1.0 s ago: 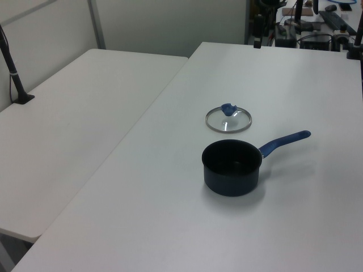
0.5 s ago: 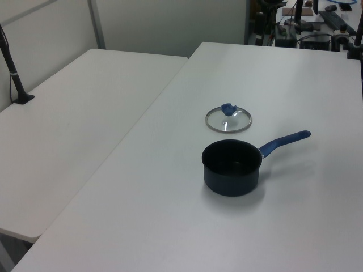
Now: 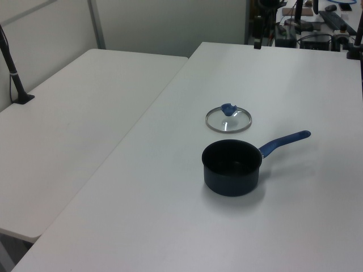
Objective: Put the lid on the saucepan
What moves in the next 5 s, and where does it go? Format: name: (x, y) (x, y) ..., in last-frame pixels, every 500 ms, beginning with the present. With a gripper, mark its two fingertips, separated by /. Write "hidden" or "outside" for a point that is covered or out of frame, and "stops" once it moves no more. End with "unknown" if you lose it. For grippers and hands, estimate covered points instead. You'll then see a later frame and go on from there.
glass lid with blue knob: (229, 118) (229, 118) (229, 118) (228, 119) (228, 119) (218, 107) (213, 120) (220, 144) (227, 155) stops
gripper: (265, 39)/(257, 49) (248, 65)/(239, 76) (241, 91)/(230, 102) (235, 103)/(223, 114) (231, 111)/(223, 118) (222, 97)/(214, 103) (217, 107)/(209, 114) (223, 133)/(217, 143) (229, 142)/(224, 153) (231, 133)/(223, 150) (246, 102)/(236, 118)

